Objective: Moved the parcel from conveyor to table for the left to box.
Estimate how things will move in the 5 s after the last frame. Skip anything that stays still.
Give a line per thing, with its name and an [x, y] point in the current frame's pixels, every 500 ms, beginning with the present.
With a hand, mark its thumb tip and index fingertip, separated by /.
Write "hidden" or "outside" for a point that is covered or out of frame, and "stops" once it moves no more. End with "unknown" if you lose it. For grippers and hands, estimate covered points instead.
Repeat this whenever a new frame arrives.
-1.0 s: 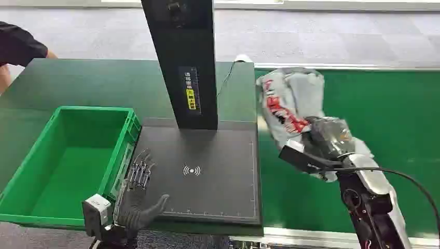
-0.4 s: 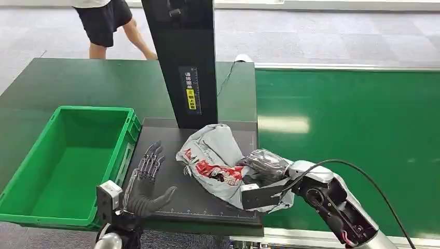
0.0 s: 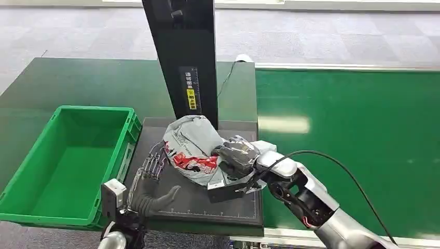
grey plastic parcel with red print: [210, 151] [204, 154] [200, 168] [197, 185] [194, 202] [185, 206] [188, 208] [191, 210] [195, 211] [194, 208] [184, 199]
white plastic parcel with red print: hidden hidden hidden hidden [439, 172] [437, 176] [435, 178] [432, 180] [430, 181] [427, 182] [425, 183]
left robot hand: [179, 187]/[166, 158] [179, 186]/[164, 156] [179, 186]/[165, 156] [178, 187]/[167, 156] [177, 188]/[168, 157] [183, 191]/[170, 158] [197, 209]/[190, 165] [205, 223]/[211, 191] [201, 212]/[208, 187] [192, 197]/[197, 172] [178, 181]/[177, 157]
right robot hand: [220, 167]/[213, 149] [210, 169]/[203, 153] [222, 163]/[216, 143] [238, 156]/[235, 130] [255, 149]/[255, 117] [305, 137]/[303, 105] [329, 141]/[328, 107] [337, 139]/[334, 107] [324, 143]/[326, 114] [295, 152]/[305, 128] [271, 163]/[286, 142]

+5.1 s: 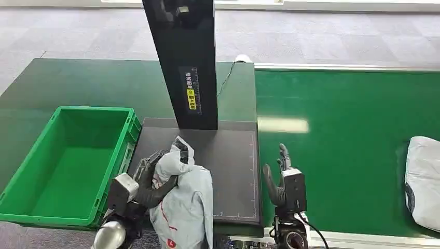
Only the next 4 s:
grey plastic parcel with red print: [182, 197] [157, 183] [124, 155] [104, 156] [88, 155] [71, 153] stops
white plastic parcel with red print: [424, 183] [421, 184] [419, 184] [417, 185] [416, 185] [414, 186] [412, 186] [408, 186] [403, 186]
left robot hand: [175, 177]/[173, 154] [140, 164]/[129, 142] [105, 149]/[74, 134] [93, 153]/[67, 138] [80, 148]/[39, 133] [67, 143]/[11, 127] [54, 141]/[3, 153] [73, 143]/[30, 138] [99, 141]/[52, 119]
right robot hand: [266, 166]/[282, 144] [256, 175]/[281, 152] [248, 174]/[276, 148] [238, 188]/[263, 156] [235, 189]/[261, 156] [233, 190]/[258, 156] [233, 188]/[258, 154] [241, 182]/[266, 150] [250, 179]/[276, 143]

